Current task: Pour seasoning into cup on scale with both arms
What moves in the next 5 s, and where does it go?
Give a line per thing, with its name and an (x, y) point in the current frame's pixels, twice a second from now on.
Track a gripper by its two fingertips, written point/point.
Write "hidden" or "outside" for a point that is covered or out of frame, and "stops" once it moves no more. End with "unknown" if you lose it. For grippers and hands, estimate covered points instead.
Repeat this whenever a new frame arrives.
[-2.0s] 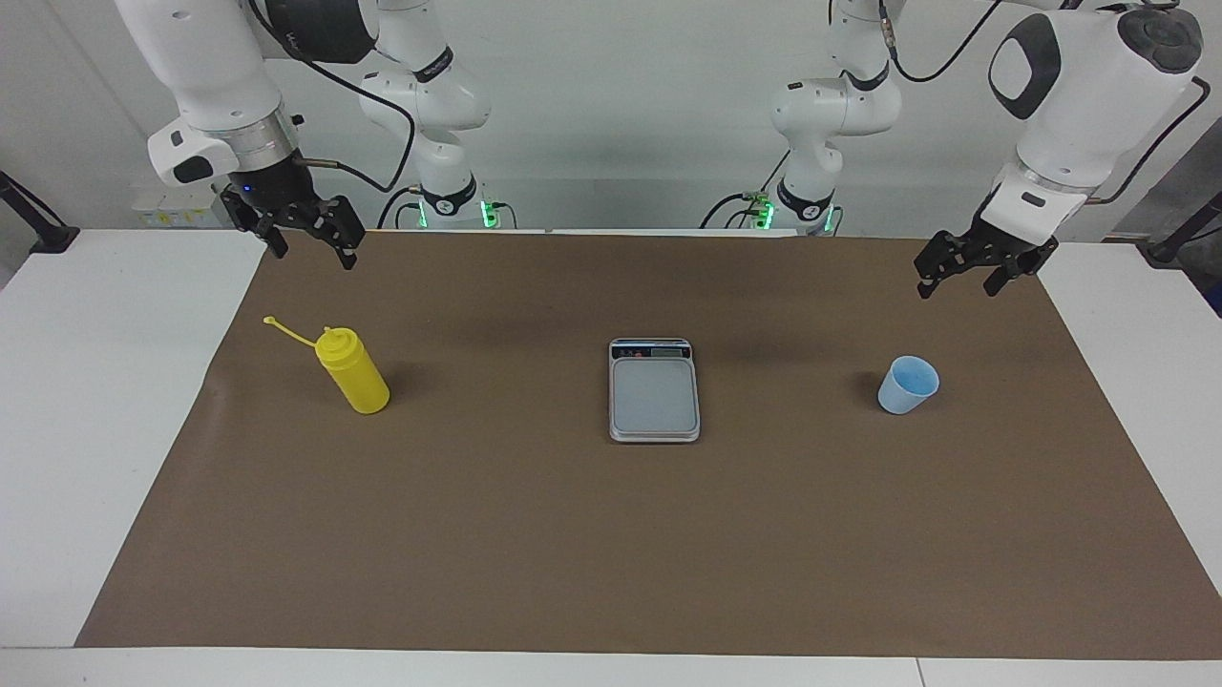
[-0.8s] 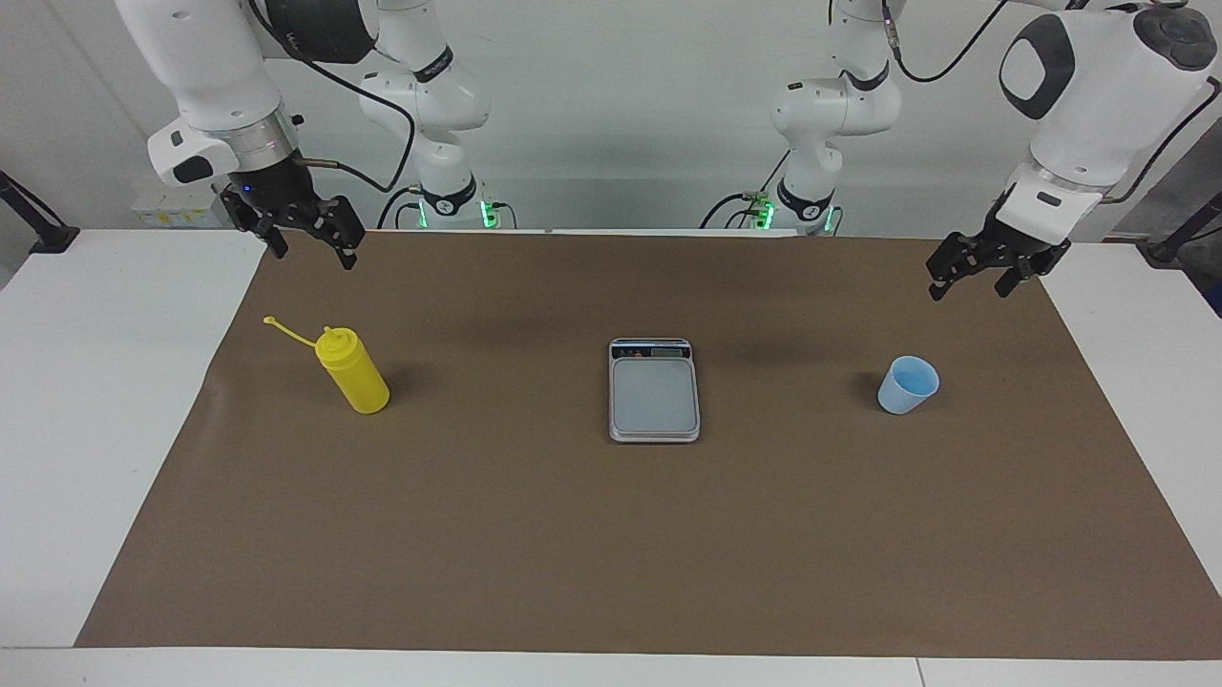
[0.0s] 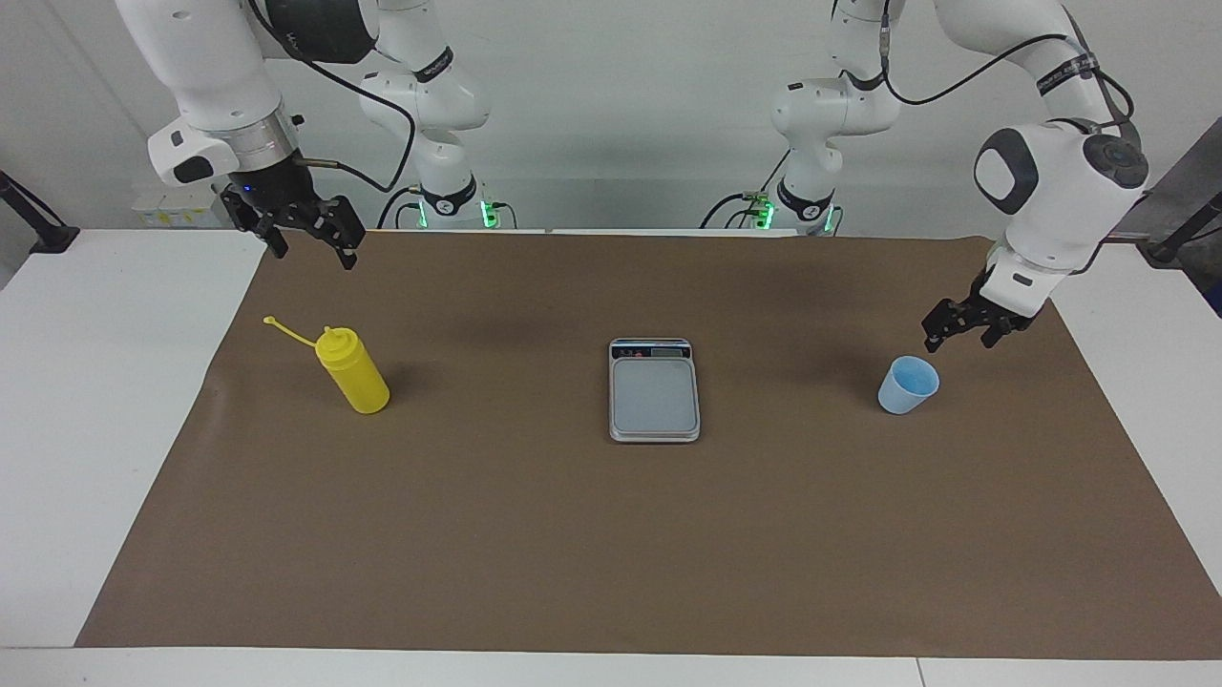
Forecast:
robot's left gripper: (936, 345)/(988, 340) (921, 357)/(971, 352) (919, 359)/(969, 354) (917, 364)/(966, 359) (912, 371)/(961, 366) (913, 373)/(953, 369) (920, 372)/(943, 370) (922, 372)/(939, 371) (922, 373)/(936, 372) stops

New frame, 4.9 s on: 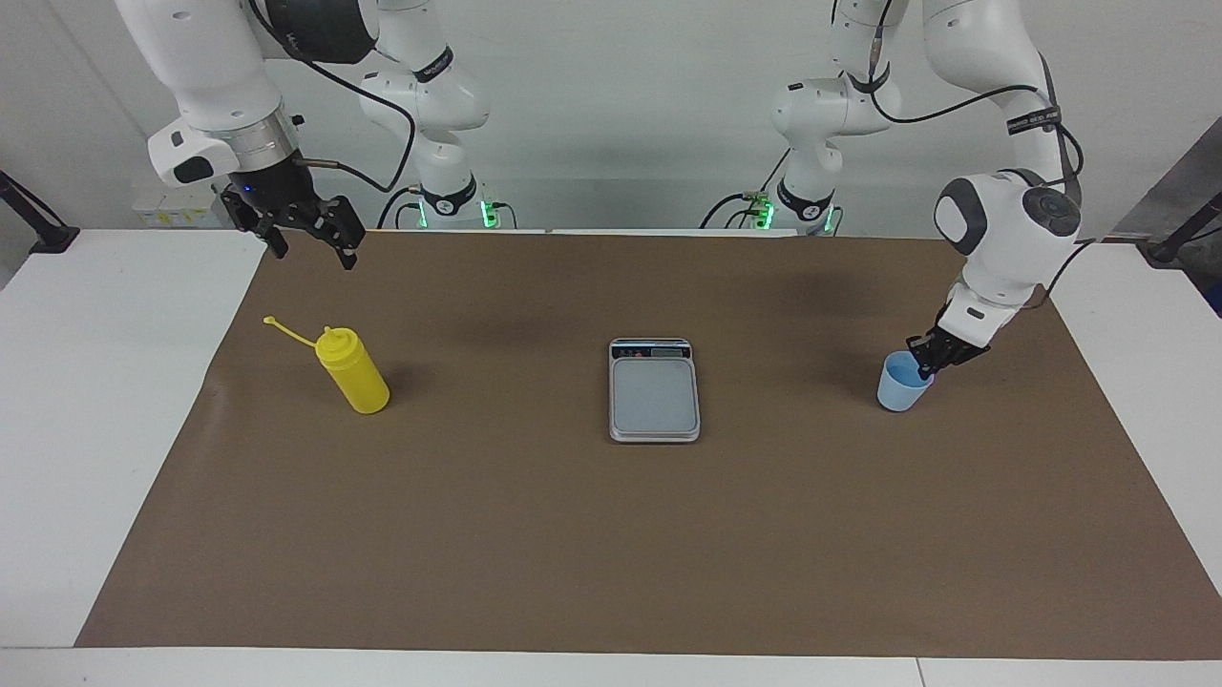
blue plastic cup: (903, 380) (905, 382) (869, 379) (788, 360) (741, 346) (700, 350) (678, 376) (674, 386) stops
robot's left gripper: (927, 373)/(929, 373) (930, 374)/(931, 374) (892, 369)/(893, 369) (806, 346)/(807, 346) (759, 328)/(761, 327) (717, 331)/(718, 330) (694, 364)/(695, 363) (688, 373)/(689, 373) (688, 376)/(689, 375) stops

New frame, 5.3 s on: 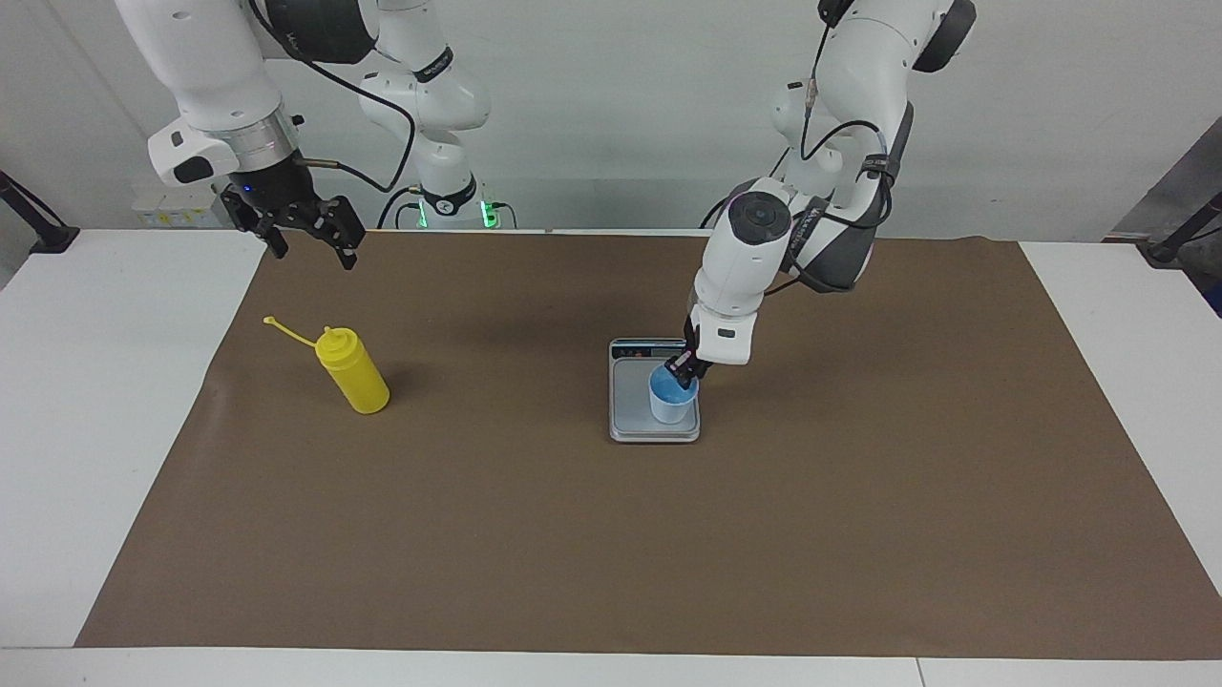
robot's left gripper: (685, 385)/(698, 375) (690, 376)/(704, 366) (722, 334)/(740, 324) (850, 281)/(873, 272) (984, 257)/(1015, 251) (957, 276)/(996, 270) (948, 289)/(999, 284) (937, 293)/(992, 289) (935, 290)/(998, 285) stops
robot's right gripper: (284, 253)/(348, 263) (278, 252)/(341, 263) (276, 260)/(341, 268) (265, 284)/(328, 275) (253, 299)/(310, 278) (246, 308)/(300, 280) (254, 330)/(303, 297) (279, 353)/(323, 318) (299, 366)/(342, 329) (339, 392)/(377, 353) (349, 399)/(387, 360)

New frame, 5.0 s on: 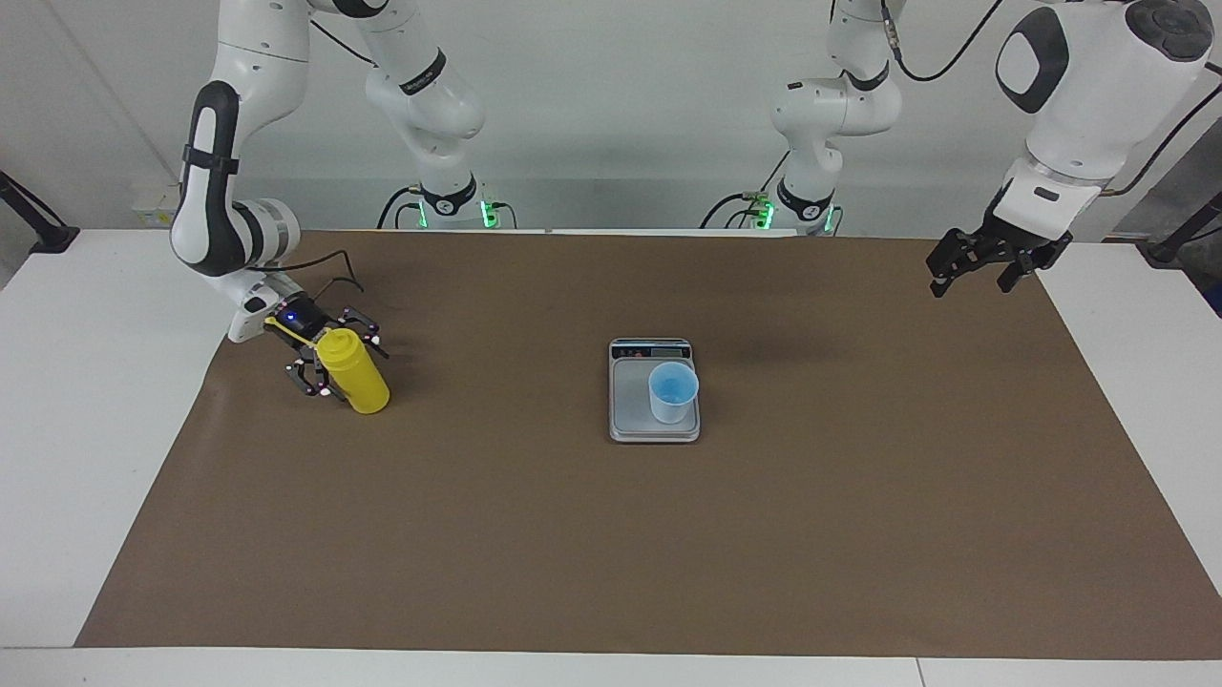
yellow squeeze bottle: (353, 370) (353, 372) (353, 376) (357, 376) (380, 370) (421, 368) (478, 369) (515, 373) (542, 383) (577, 394) (580, 396)
robot's right gripper: (349, 400)/(387, 360) (354, 399)/(383, 370) (358, 401)/(382, 376) (365, 404)/(392, 376) (388, 397)/(409, 374) (424, 400)/(447, 378) (479, 399)/(501, 379) (510, 401)/(530, 384) (534, 411)/(548, 396) (572, 420)/(580, 407) (572, 427)/(576, 415)

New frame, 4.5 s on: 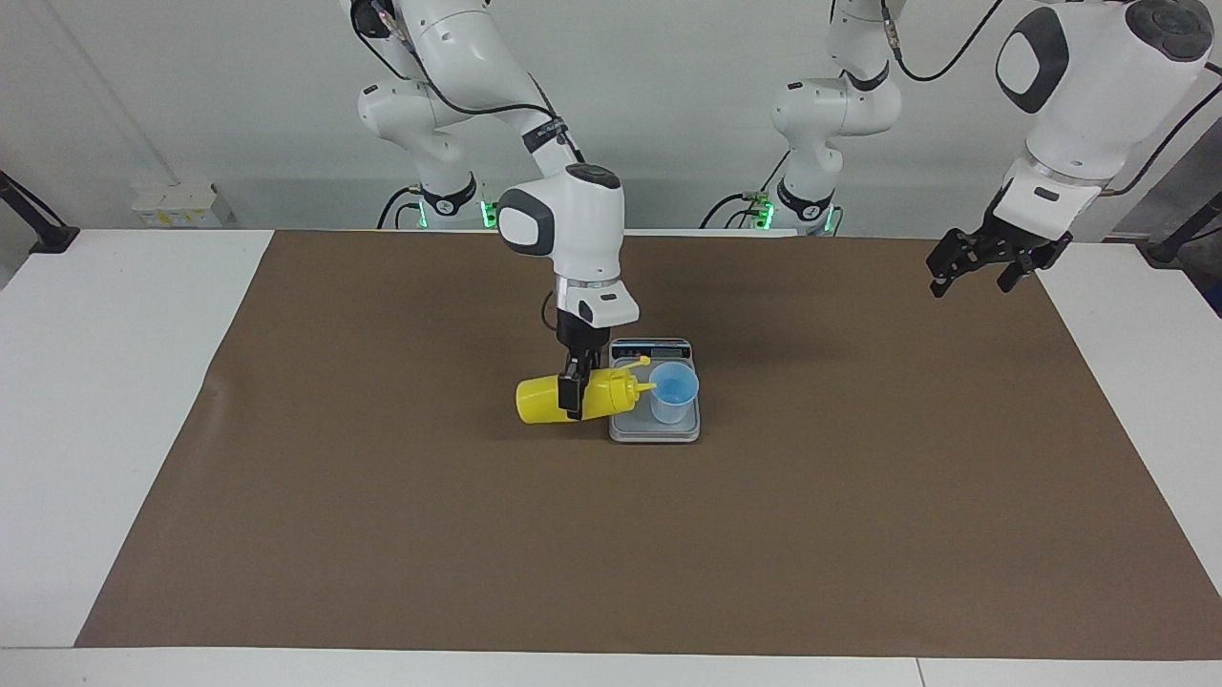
robot's right gripper: (574, 422)/(581, 409) (572, 427)/(575, 415) (578, 420)/(579, 409) (581, 413)/(579, 405) (590, 403)/(586, 397) (587, 401)/(582, 396) (590, 397)/(584, 394) (586, 399)/(581, 396) (567, 408)/(568, 403) (572, 396)/(578, 390) (562, 400)/(576, 391)

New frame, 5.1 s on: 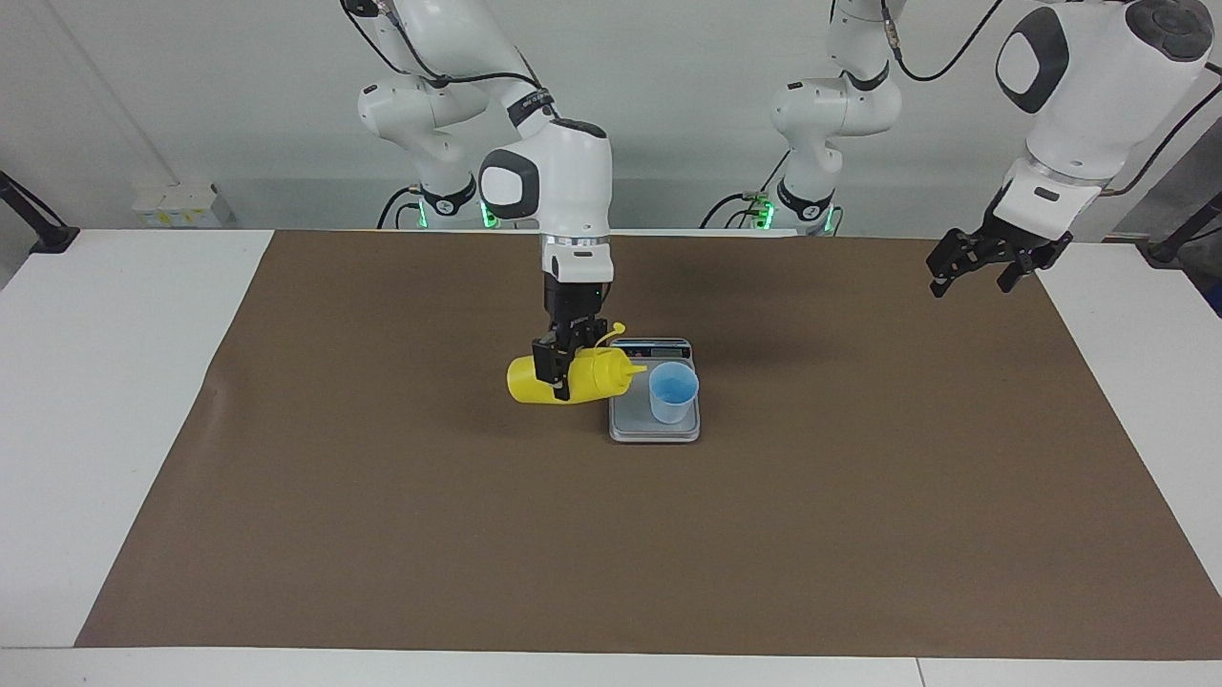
yellow squeeze bottle: (571, 376) (551, 381) (520, 384) (470, 379) (423, 367) (387, 364) (362, 363) (358, 364) (368, 373) stops
robot's right gripper: (561, 402)/(577, 393) (541, 412)/(562, 403) (507, 414)/(530, 402) (460, 411)/(485, 397) (407, 398)/(430, 381) (390, 393)/(411, 376) (372, 391)/(390, 372) (368, 388)/(385, 370) (380, 397)/(396, 378) (381, 403)/(400, 379) (362, 408)/(398, 366)

